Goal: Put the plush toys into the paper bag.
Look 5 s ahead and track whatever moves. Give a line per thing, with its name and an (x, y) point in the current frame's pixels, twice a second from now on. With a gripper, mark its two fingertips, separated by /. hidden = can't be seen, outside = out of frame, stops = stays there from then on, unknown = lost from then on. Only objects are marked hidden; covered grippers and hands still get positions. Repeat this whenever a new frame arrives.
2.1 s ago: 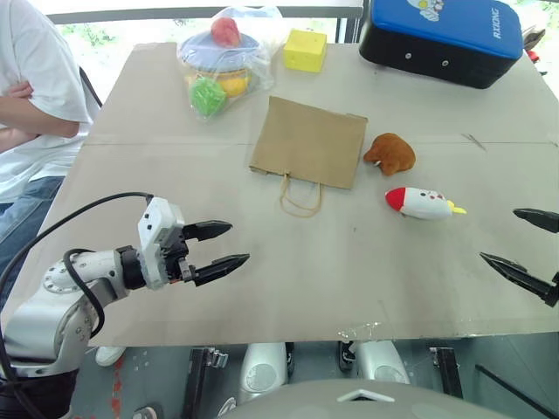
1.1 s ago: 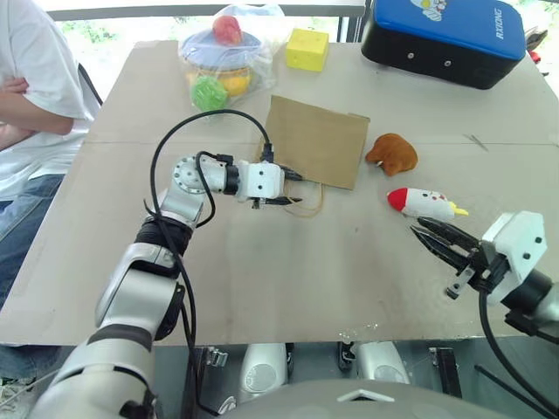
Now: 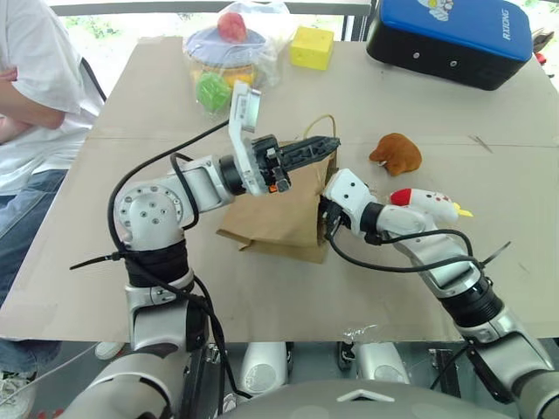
brown paper bag: (281, 203) (272, 195) (264, 191) (267, 195) (272, 199) (272, 201) (272, 195) (274, 191) (268, 195) (240, 206) (258, 225)
white and red rocket plush: (428, 205) (426, 204) (424, 203) hidden (427, 205) (406, 186) (336, 154) (325, 194) (336, 196) hidden (270, 207)
left gripper: (339, 140)/(340, 143) (300, 111)/(301, 114) (270, 93)/(272, 96) (285, 119)/(286, 121) (296, 139)/(297, 141) (299, 142)/(300, 144) (296, 119)/(298, 122) (289, 104)/(291, 108) (294, 117)/(296, 120) (306, 138)/(308, 141) (299, 150)/(301, 152)
right gripper: (299, 201)/(297, 205) (288, 197)/(283, 207) (293, 190)/(283, 209) (336, 150)/(311, 186) (429, 174)/(406, 208) (399, 175)/(390, 190) (330, 147)/(324, 151) (320, 188)/(314, 193) (312, 188)/(307, 195) (269, 185)/(267, 206) (311, 174)/(307, 216)

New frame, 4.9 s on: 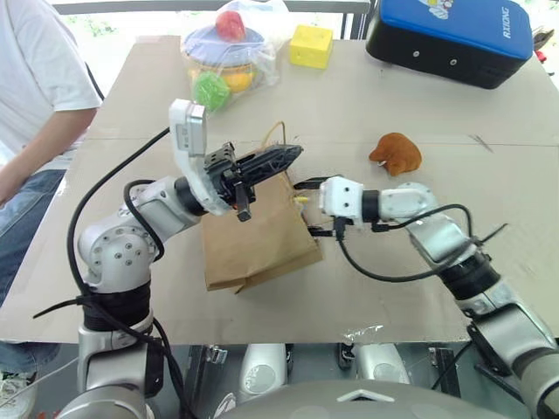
brown paper bag: (258, 225) (258, 224) (259, 225) (282, 223) (272, 239) (267, 260) (266, 262) (265, 264) (322, 120) (305, 190) (316, 196)
white and red rocket plush: (271, 208) (268, 206) (265, 207) hidden hidden hidden hidden hidden (341, 147) (320, 201) (325, 223)
brown plush toy: (396, 154) (396, 152) (386, 154) (325, 177) hidden hidden (291, 223) (291, 224) (309, 117) (315, 179) (328, 185)
left gripper: (301, 147)/(303, 149) (294, 153)/(296, 156) (293, 141)/(295, 143) (315, 141)/(316, 145) (320, 151)/(322, 155) (319, 162)/(321, 165) (318, 172)/(320, 175) (304, 172)/(306, 175) (244, 81)/(245, 85) (271, 105)/(272, 107) (286, 116)/(287, 132)
right gripper: (293, 186)/(295, 230) (358, 148)/(343, 184) (382, 147)/(374, 165) (318, 172)/(316, 188) (300, 181)/(303, 209) (314, 187)/(318, 225) (339, 182)/(325, 197) (322, 200)/(321, 203) (422, 31)/(418, 36) (371, 127)/(369, 130) (397, 155)/(376, 177)

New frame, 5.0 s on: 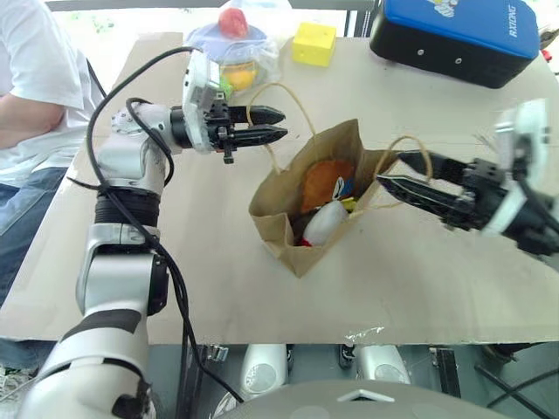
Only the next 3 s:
brown paper bag: (316, 196) (333, 197) (332, 198) (325, 191) (321, 182) (333, 175) (344, 181)
white and red rocket plush: (325, 223) (337, 225) (335, 227) hidden hidden hidden hidden
brown plush toy: (328, 185) (335, 187) (332, 188) (327, 179) (325, 169) (334, 160) (362, 171)
left gripper: (286, 116)/(287, 132) (255, 180)/(253, 209) (277, 207)/(281, 247) (281, 211)/(298, 251) (273, 199)/(303, 231) (295, 191)/(300, 192) (300, 175)/(303, 178)
right gripper: (397, 155)/(376, 177) (486, 172)/(471, 203) (386, 237)/(382, 248) (313, 234)/(311, 241) (295, 215)/(294, 223) (333, 228)/(332, 235) (455, 213)/(425, 253)

